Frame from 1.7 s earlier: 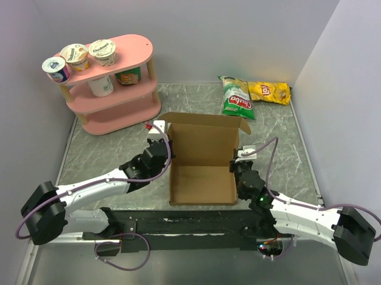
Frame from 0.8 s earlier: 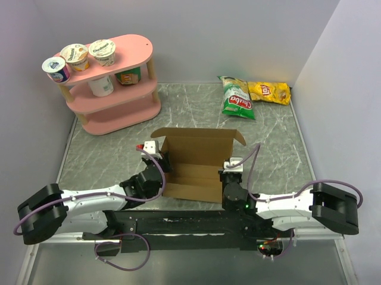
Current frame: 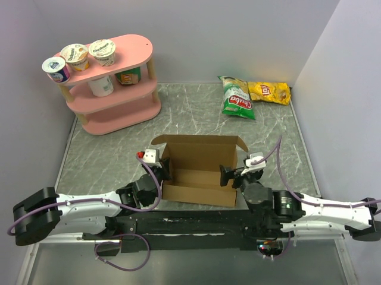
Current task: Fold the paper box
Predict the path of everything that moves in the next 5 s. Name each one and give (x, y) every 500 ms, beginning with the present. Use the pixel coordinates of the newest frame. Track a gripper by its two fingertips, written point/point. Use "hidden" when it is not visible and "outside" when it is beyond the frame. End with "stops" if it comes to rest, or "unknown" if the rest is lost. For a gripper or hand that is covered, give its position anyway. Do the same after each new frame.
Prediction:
brown cardboard box: (200, 170) (200, 172) (200, 174) (200, 177) (200, 180) (199, 180) (197, 183) (198, 181) (199, 178) (196, 180) (198, 181)
robot's left gripper: (168, 157)/(168, 157) (168, 157)/(168, 157) (169, 158)/(169, 158) (170, 159)/(170, 159) (171, 161)/(171, 161) (168, 160)/(173, 162) (158, 156)/(174, 159) (147, 159)/(166, 161) (149, 184)/(164, 183) (159, 187)/(168, 186) (161, 182)/(167, 181)
robot's right gripper: (221, 164)/(243, 159) (220, 154)/(244, 141) (206, 143)/(222, 124) (196, 155)/(205, 134) (201, 150)/(202, 148) (201, 150)/(201, 150) (205, 150)/(205, 150) (207, 147)/(207, 147) (210, 144)/(210, 144) (206, 148)/(206, 148) (195, 170)/(195, 170)

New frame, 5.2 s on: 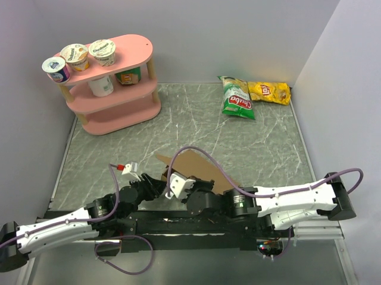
brown cardboard box: (199, 181) (204, 180) (207, 180) (208, 182) (207, 185) (207, 186) (207, 186) (207, 186) (207, 186) (208, 180) (211, 168)
robot's left gripper: (161, 182)/(167, 181) (158, 179)/(165, 177) (141, 162)/(155, 158) (158, 156)/(175, 157) (168, 160)/(182, 163) (173, 165)/(180, 166) (172, 166)/(179, 168) (161, 156)/(176, 159) (152, 156)/(166, 158) (153, 156)/(167, 158) (155, 148)/(168, 151)
robot's right gripper: (192, 176)/(192, 176) (190, 186)/(190, 186) (191, 191)/(191, 191) (182, 206)/(191, 187) (175, 191)/(190, 173) (210, 203)/(220, 198) (208, 202)/(226, 197) (217, 173)/(235, 169) (215, 159)/(225, 155) (213, 156)/(218, 154) (214, 147)/(218, 147)

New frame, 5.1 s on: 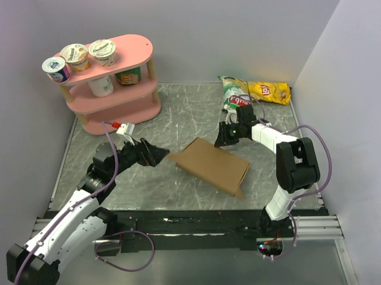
brown cardboard box: (212, 166) (217, 159) (221, 153) (223, 152) (224, 152) (223, 153) (218, 153) (205, 154) (201, 158) stops
robot's left gripper: (155, 146)/(168, 150) (161, 150)/(173, 152) (164, 140)/(176, 143) (168, 142)/(180, 144) (167, 142)/(179, 144) (163, 141)/(175, 144) (157, 141)/(171, 145) (149, 139)/(164, 142) (147, 127)/(163, 133) (160, 132)/(172, 140) (166, 133)/(169, 135)
robot's right gripper: (216, 145)/(219, 145) (220, 151)/(225, 151) (222, 141)/(237, 142) (234, 115)/(250, 111) (221, 132)/(234, 122) (220, 133)/(224, 130) (213, 132)/(213, 132) (196, 133)/(196, 133) (193, 138)/(193, 138) stops

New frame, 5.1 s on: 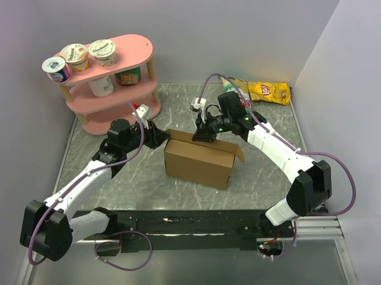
brown cardboard box: (201, 159) (202, 160) (205, 162) (208, 164) (210, 165) (210, 167) (210, 168) (210, 169) stops
robot's left gripper: (166, 133)/(169, 134) (168, 133)/(169, 133) (173, 140)/(173, 140) (174, 141)/(174, 141) (176, 146)/(176, 146) (175, 147)/(175, 147) (174, 148)/(174, 148) (177, 146)/(177, 146) (176, 147)/(176, 147) (177, 149)/(177, 149) (177, 151)/(178, 151)
robot's right gripper: (192, 139)/(192, 139) (192, 136)/(192, 136) (195, 146)/(202, 135) (198, 147)/(205, 136) (195, 157)/(208, 141) (193, 167)/(204, 150) (195, 172)/(203, 158) (194, 173)/(203, 161) stops

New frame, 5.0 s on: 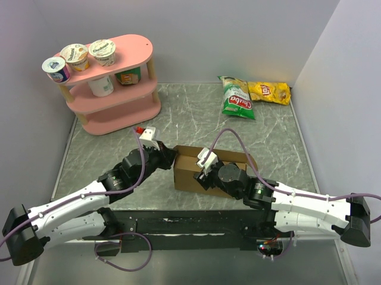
robot's left gripper: (177, 151)/(178, 151) (169, 159)/(181, 163) (158, 148)/(174, 154) (167, 146)/(175, 150) (172, 149)/(173, 150) (174, 151)/(174, 151) (174, 153)/(174, 153) (177, 154)/(177, 154) (177, 158)/(177, 158) stops
robot's right gripper: (195, 174)/(204, 162) (195, 174)/(204, 162) (194, 174)/(204, 162) (194, 174)/(204, 162) (194, 174)/(204, 162) (194, 174)/(203, 162) (193, 174)/(203, 162) (194, 173)/(204, 162) (194, 175)/(205, 161) (203, 180)/(217, 166) (247, 177)/(266, 172)

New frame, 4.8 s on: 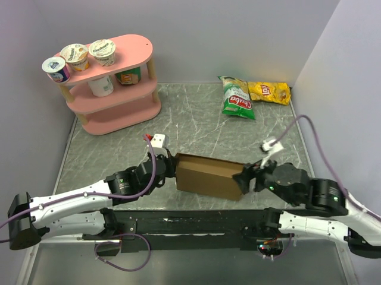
robot's right gripper: (233, 175)/(250, 166) (251, 175)/(270, 174) (248, 164)/(265, 163) (248, 163)/(248, 163) (249, 161)/(249, 161) (248, 158)/(248, 158) (247, 156)/(247, 156) (247, 155)/(247, 155) (247, 154)/(247, 154) (249, 157)/(249, 157) (248, 159)/(248, 159)

